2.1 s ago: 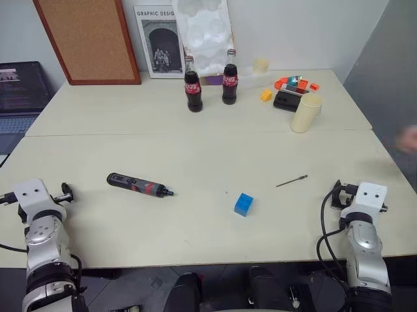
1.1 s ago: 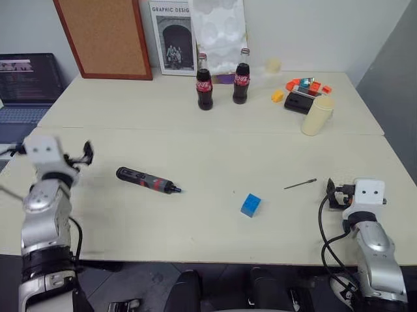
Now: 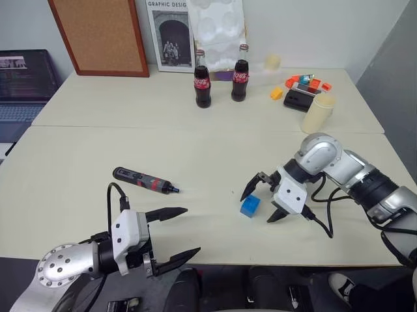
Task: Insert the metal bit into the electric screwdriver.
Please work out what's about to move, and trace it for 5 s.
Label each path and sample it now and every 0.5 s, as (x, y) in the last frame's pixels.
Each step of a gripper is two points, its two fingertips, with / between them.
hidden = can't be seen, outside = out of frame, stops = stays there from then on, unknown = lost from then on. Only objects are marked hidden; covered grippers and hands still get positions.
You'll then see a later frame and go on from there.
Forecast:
blue toy block: (250, 206) (248, 205) (247, 204) (253, 189) (294, 143) (333, 135) (311, 133) (308, 134) stops
black electric screwdriver: (145, 181) (141, 181) (142, 181) (143, 180) (145, 179) (141, 182) (140, 183) (140, 183) (138, 183) (136, 183) (139, 181)
left gripper: (188, 210)/(201, 248) (199, 212)/(213, 251) (200, 207)/(215, 245) (204, 191)/(219, 228) (222, 148)/(240, 178) (246, 137)/(264, 165) (245, 138)/(262, 166) (235, 136)/(251, 164) (199, 148)/(203, 175) (174, 169)/(161, 196) (167, 174)/(152, 199)
right gripper: (267, 222)/(240, 201) (259, 216)/(234, 199) (252, 215)/(233, 203) (254, 197)/(244, 187) (287, 147)/(295, 133) (329, 130)/(350, 126) (324, 123)/(357, 118) (321, 118)/(355, 111) (280, 168)/(304, 147) (235, 213)/(249, 183) (234, 213)/(250, 186)

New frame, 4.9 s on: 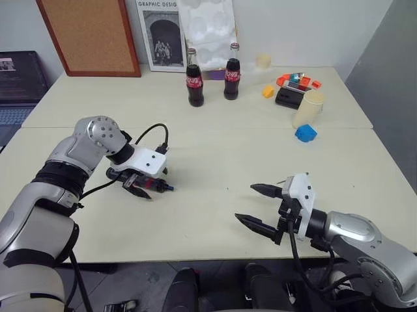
black electric screwdriver: (139, 181) (142, 179) (143, 179) (143, 179) (143, 179) (149, 174) (179, 148) (211, 122) (207, 147) (202, 158) (202, 158)
left gripper: (167, 174)/(152, 199) (166, 177)/(152, 201) (169, 176)/(160, 197) (168, 177)/(158, 196) (166, 180)/(159, 195) (170, 174)/(167, 184) (197, 132)/(197, 144) (218, 99)/(224, 106) (211, 125)/(219, 131) (203, 136)/(213, 143) (203, 135)/(213, 142)
right gripper: (235, 214)/(250, 186) (233, 211)/(249, 184) (233, 211)/(250, 183) (232, 209)/(248, 183) (231, 209)/(248, 183) (231, 209)/(248, 182) (233, 206)/(250, 180) (240, 199)/(257, 175) (259, 188)/(278, 168) (301, 188)/(304, 159) (300, 193)/(295, 165)

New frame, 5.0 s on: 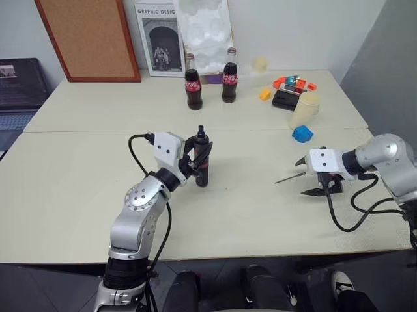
black electric screwdriver: (202, 158) (203, 157) (204, 157) (204, 157) (203, 157) (203, 157) (204, 157) (205, 157) (207, 162) (211, 169) (214, 173)
metal bit: (291, 177) (291, 177) (291, 177) (291, 177) (291, 178) (299, 165) (257, 92) (233, 69) (216, 89) (210, 105) (214, 110)
left gripper: (203, 135)/(213, 142) (205, 135)/(214, 141) (207, 134)/(216, 140) (207, 134)/(216, 140) (205, 134)/(214, 140) (205, 134)/(214, 140) (206, 135)/(215, 142) (208, 135)/(217, 142) (210, 140)/(220, 147) (214, 146)/(225, 155) (216, 150)/(228, 159)
right gripper: (300, 193)/(295, 165) (305, 198)/(293, 172) (297, 187)/(290, 166) (298, 186)/(291, 169) (298, 178)/(295, 174) (293, 169)/(291, 166) (254, 102)/(254, 99) (227, 81)/(229, 79) (212, 101)/(214, 99) (207, 115)/(208, 112) (212, 119)/(213, 116)

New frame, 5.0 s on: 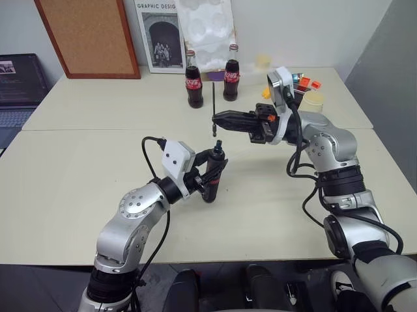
black electric screwdriver: (214, 173) (215, 174) (216, 175) (222, 181) (221, 183) stops
metal bit: (214, 110) (222, 112) (220, 112) (225, 103) (223, 114) (222, 121) (224, 126) (227, 130) (232, 134) (237, 136) (241, 138)
left gripper: (216, 150)/(228, 159) (218, 150)/(230, 161) (219, 151)/(231, 161) (222, 158)/(236, 168) (220, 161)/(235, 172) stops
right gripper: (212, 119)/(213, 116) (220, 120)/(221, 118) (218, 121)/(220, 118) (222, 113)/(224, 111) (220, 124)/(222, 122) (219, 131)/(221, 129) (221, 136)/(223, 133) (223, 139)/(225, 137) (226, 144)/(228, 141) (229, 146)/(229, 143) (231, 149)/(231, 145)

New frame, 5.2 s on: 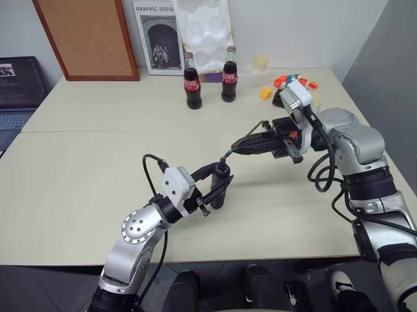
metal bit: (243, 139) (241, 140) (239, 139) (235, 140) (232, 141) (229, 140) (232, 142) (234, 146) (230, 155) (229, 154) (230, 151)
left gripper: (219, 163)/(234, 175) (219, 164)/(234, 177) (220, 165)/(235, 178) (222, 166)/(236, 179) stops
right gripper: (231, 150)/(231, 146) (230, 151)/(230, 148) (229, 152)/(229, 148) (227, 153)/(228, 149) (226, 153)/(226, 150) (224, 153)/(225, 150) (225, 155)/(225, 152) (225, 160)/(225, 156) (224, 165)/(224, 161) (225, 166)/(223, 160) (246, 164)/(237, 141)

